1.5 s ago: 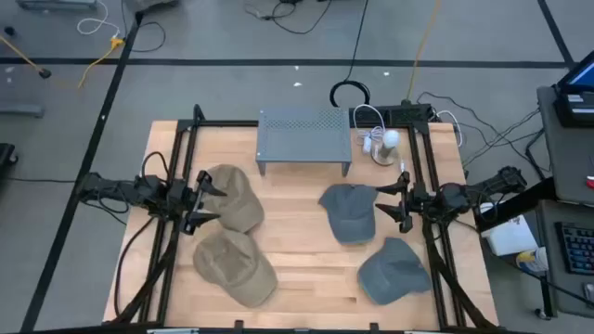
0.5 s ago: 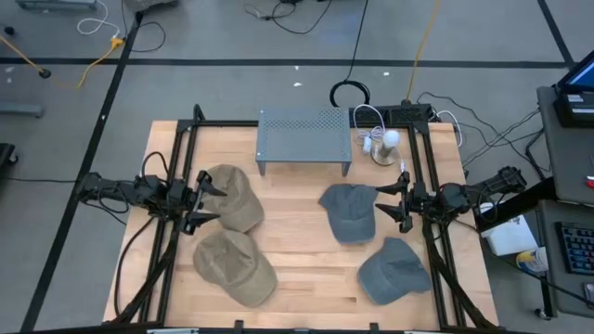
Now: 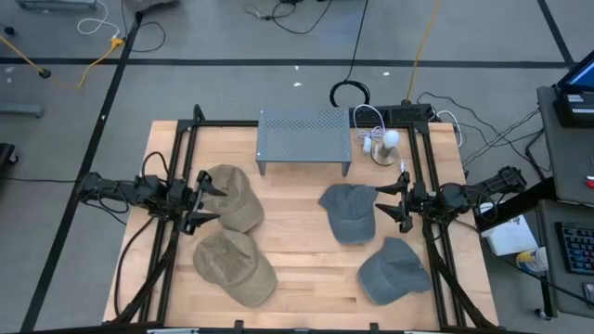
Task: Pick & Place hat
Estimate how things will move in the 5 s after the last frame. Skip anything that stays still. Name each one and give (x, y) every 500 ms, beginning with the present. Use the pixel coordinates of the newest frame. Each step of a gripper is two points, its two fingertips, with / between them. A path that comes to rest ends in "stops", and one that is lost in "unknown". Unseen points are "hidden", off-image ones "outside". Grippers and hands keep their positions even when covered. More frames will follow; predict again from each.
robot's right gripper: (373, 208)/(373, 194) (373, 208)/(373, 194) (376, 195)/(379, 181) (386, 162)/(395, 149) (372, 155)/(383, 142) (354, 191)/(361, 175) (364, 228)/(364, 212) (379, 243)/(377, 227) (381, 247)/(379, 230) (375, 244)/(373, 227) (367, 253)/(366, 236)

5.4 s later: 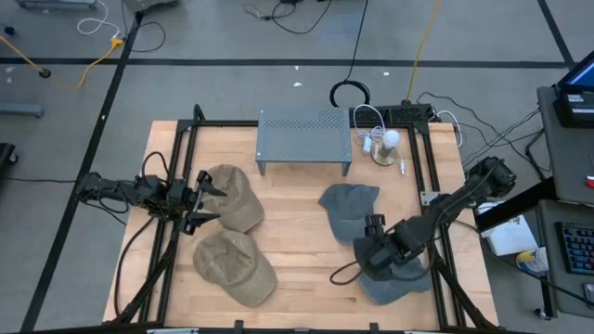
blue baseball cap: (350, 212) (350, 212) (349, 211) (348, 210) (347, 209) (344, 210) (337, 216) (329, 212) (321, 198) (312, 189) (306, 180)
robot's left gripper: (226, 197)/(219, 216) (226, 197)/(219, 216) (226, 197)/(220, 216) (226, 197)/(219, 216) (226, 197)/(219, 216) (226, 197)/(220, 216) (226, 197)/(219, 216) (226, 197)/(219, 216) (226, 197)/(219, 216) (226, 194)/(221, 214) (225, 184)/(216, 195)
robot's right gripper: (368, 256)/(367, 240) (364, 247)/(363, 233) (359, 239)/(358, 226) (359, 232)/(359, 220) (354, 229)/(354, 227) (358, 229)/(358, 229) (357, 230)/(357, 229) (365, 216)/(365, 215) (364, 195)/(364, 195) (355, 188)/(355, 188) (347, 184)/(347, 183)

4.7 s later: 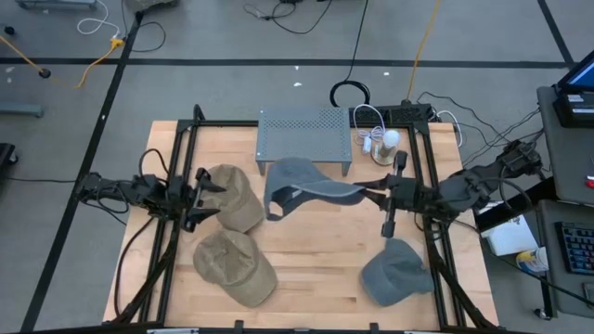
blue baseball cap: (308, 186) (305, 177) (302, 168) (299, 163) (300, 173) (304, 181) (316, 184) (319, 184) (318, 183) (312, 182) (295, 179)
robot's left gripper: (225, 192)/(219, 210) (220, 180)/(207, 184) (214, 174)/(196, 165) (222, 168)/(207, 156) (239, 162)/(225, 147) (263, 159)/(255, 144) (286, 166)/(280, 151) (291, 173)/(287, 155) (287, 162)/(286, 156) (283, 155)/(283, 155) (278, 151)/(278, 150)
robot's right gripper: (352, 186)/(352, 185) (345, 181)/(345, 180) (342, 184)/(342, 184) (340, 167)/(340, 166) (339, 175)/(339, 175) (352, 192)/(352, 192) (364, 185)/(364, 184) (366, 189)/(366, 189) (365, 186)/(365, 185) (364, 192)/(365, 185) (363, 211)/(363, 183)

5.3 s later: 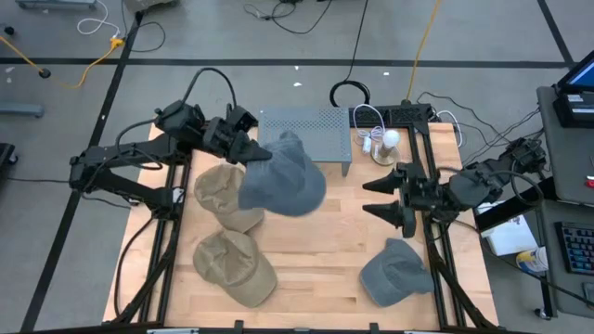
blue baseball cap: (283, 177) (273, 144) (268, 124) (269, 129) (275, 131) (301, 135) (327, 139) (340, 137) (334, 126) (328, 116) (329, 124)
robot's left gripper: (272, 157)/(272, 156) (263, 129)/(262, 129) (258, 102)/(257, 102) (257, 106)/(256, 107) (258, 106)/(257, 107) (268, 106)/(256, 110) (277, 122)/(262, 128) (279, 128)/(268, 134) (280, 134)/(267, 140) stops
robot's right gripper: (362, 205)/(362, 186) (351, 167)/(354, 171) (327, 144)/(331, 148) (299, 136)/(300, 140) (306, 141)/(303, 144) (308, 145)/(307, 145) (351, 143)/(351, 143) (372, 138)/(372, 138) (359, 110)/(359, 110) (356, 102)/(356, 102) (352, 116)/(352, 116)

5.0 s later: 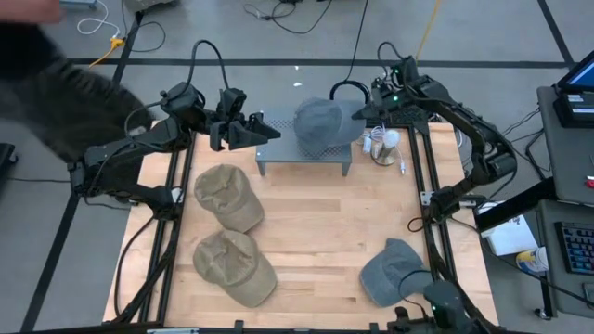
robot's right gripper: (352, 116)/(352, 116) (352, 121)/(352, 121) (349, 124)/(351, 125) (349, 125)/(357, 126) (352, 130)/(361, 129) (350, 126)/(360, 124) (344, 127)/(356, 125) (352, 118)/(364, 118) (375, 127)/(388, 123) (390, 161)/(406, 157) (383, 199)/(399, 193)

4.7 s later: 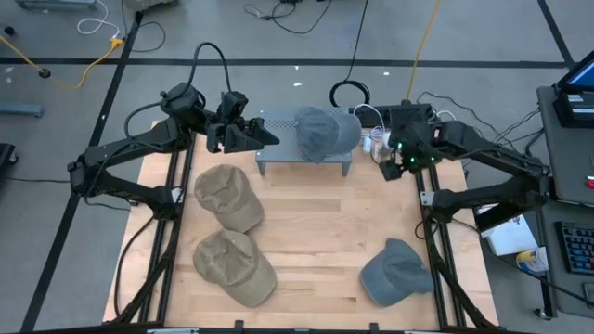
blue baseball cap: (395, 273) (395, 273) (395, 273) (395, 273) (395, 273) (392, 263) (384, 239) (376, 216) (363, 182) (348, 143) (334, 120)
robot's left gripper: (278, 142)/(264, 147) (278, 143)/(263, 147) (278, 144)/(263, 147) (278, 144)/(263, 147) (278, 144)/(263, 147) (278, 144)/(263, 147) (278, 144)/(263, 147) (277, 147)/(261, 151) (280, 138)/(264, 147) (283, 121)/(272, 134) (283, 106)/(280, 124)
robot's right gripper: (388, 175)/(404, 170) (381, 219)/(397, 212) (390, 265)/(407, 258) (397, 280)/(413, 272) (389, 275)/(403, 263) (391, 280)/(403, 269) (397, 278)/(399, 276) (373, 238)/(373, 238) (370, 167)/(370, 167) (355, 129)/(355, 129) (335, 120)/(335, 120)

